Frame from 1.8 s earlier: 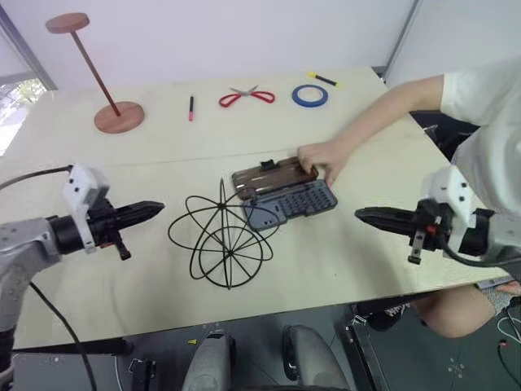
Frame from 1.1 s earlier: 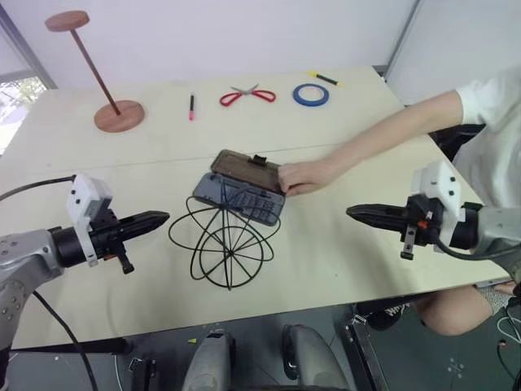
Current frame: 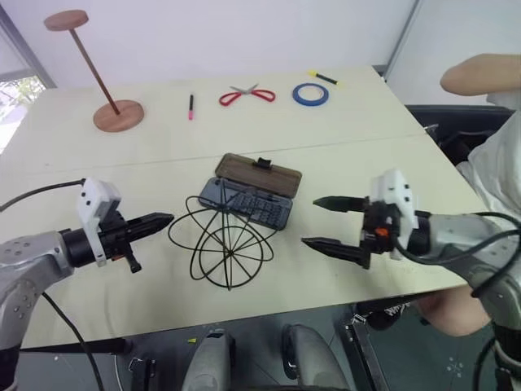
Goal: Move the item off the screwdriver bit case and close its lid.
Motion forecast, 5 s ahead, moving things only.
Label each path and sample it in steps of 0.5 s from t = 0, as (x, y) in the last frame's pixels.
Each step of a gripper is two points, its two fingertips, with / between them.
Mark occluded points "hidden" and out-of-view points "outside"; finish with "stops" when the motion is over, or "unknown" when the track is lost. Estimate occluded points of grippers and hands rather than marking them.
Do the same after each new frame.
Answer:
black wire hat stand: (226, 237) (226, 229) (225, 221) (266, 195) (331, 158) (396, 121) (413, 118) stops
left gripper: (173, 216)/(173, 218) (173, 216)/(173, 219) (172, 217)/(172, 219) (175, 217)/(175, 219) (181, 216)/(181, 219) (188, 216)/(188, 218) (192, 214)/(192, 216) (194, 212)/(194, 214) stops
right gripper: (313, 203)/(301, 239) (291, 207)/(285, 228) (269, 211)/(268, 217) (296, 194)/(296, 196) (351, 161)/(351, 163) (407, 128)/(407, 130) (425, 124)/(418, 134) (441, 131)/(422, 145) (432, 158)/(406, 170) (369, 158)/(349, 172) (306, 157)/(292, 173)

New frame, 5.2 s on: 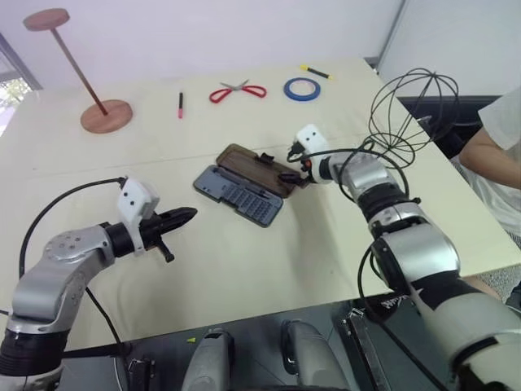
grey screwdriver bit case with translucent brown lid: (252, 185) (246, 180) (237, 201) (230, 226) (221, 243) stops
left gripper: (197, 209)/(197, 212) (193, 206)/(193, 208) (186, 192)/(186, 195) (182, 183)/(182, 186) (184, 184)/(184, 187) (186, 185)/(186, 187) (201, 204)/(201, 206) (198, 230)/(198, 233) (194, 256)/(194, 258) (190, 282)/(190, 284) (193, 279)/(193, 282)
right gripper: (290, 158)/(278, 176) (286, 166)/(283, 171) (271, 172)/(271, 175) (255, 182)/(255, 186) (240, 192)/(241, 195) (239, 195)/(240, 200) (266, 148)/(261, 187) (270, 154)/(261, 190) (267, 161)/(258, 195) (264, 168)/(255, 201) (258, 173)/(249, 200)

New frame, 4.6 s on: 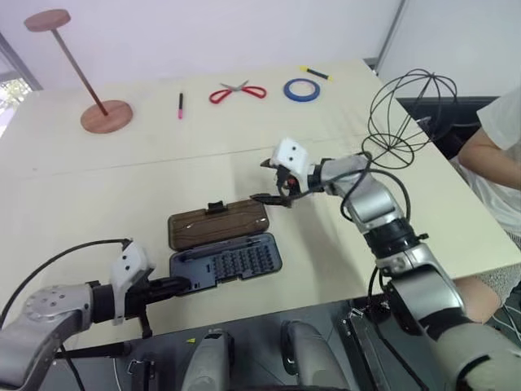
grey screwdriver bit case with translucent brown lid: (224, 246) (224, 246) (224, 246) (222, 240) (218, 225) (217, 224) (213, 227) (212, 229) (213, 232) (214, 234) (215, 238)
left gripper: (190, 282)/(190, 284) (194, 279)/(194, 281) (197, 276)/(197, 278) (199, 265)/(199, 267) (200, 241)/(200, 243) (191, 190)/(191, 193) (175, 135)/(176, 138) (164, 173)/(164, 175) (177, 187)/(177, 190) (181, 192)/(181, 194) (181, 205)/(182, 208)
right gripper: (260, 165)/(250, 196) (257, 175)/(249, 201) (253, 186)/(247, 205) (250, 193)/(248, 199) (249, 182)/(249, 186) (250, 183)/(250, 186) (247, 188)/(247, 191) (246, 189)/(246, 192) (245, 191)/(245, 194) (249, 165)/(247, 201) (277, 142)/(266, 183)

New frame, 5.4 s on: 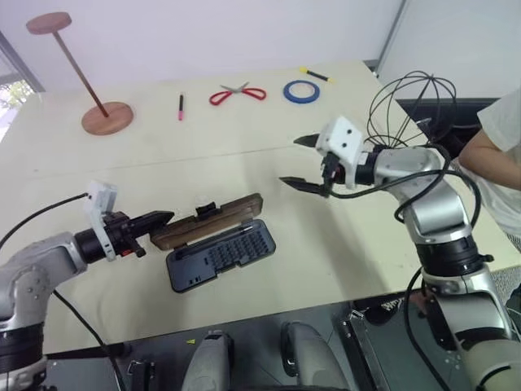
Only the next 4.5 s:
grey screwdriver bit case with translucent brown lid: (214, 241) (219, 248) (223, 253) (223, 253) (223, 253) (223, 252) (224, 252) (225, 256) (228, 253) (228, 249)
left gripper: (173, 213)/(174, 215) (174, 210)/(174, 212) (170, 201)/(170, 204) (210, 203)/(210, 205) (224, 220)/(223, 222) (232, 221)/(231, 224) (231, 227)/(230, 230) (231, 231)/(230, 234) (235, 230)/(234, 232) (252, 221)/(252, 223)
right gripper: (293, 142)/(279, 178) (292, 153)/(279, 187) (287, 169)/(277, 200) (253, 248)/(254, 251) (230, 288)/(230, 291) (223, 281)/(224, 283) (223, 273)/(224, 275) (225, 276)/(226, 279) (225, 273)/(225, 275) (224, 268)/(225, 270)

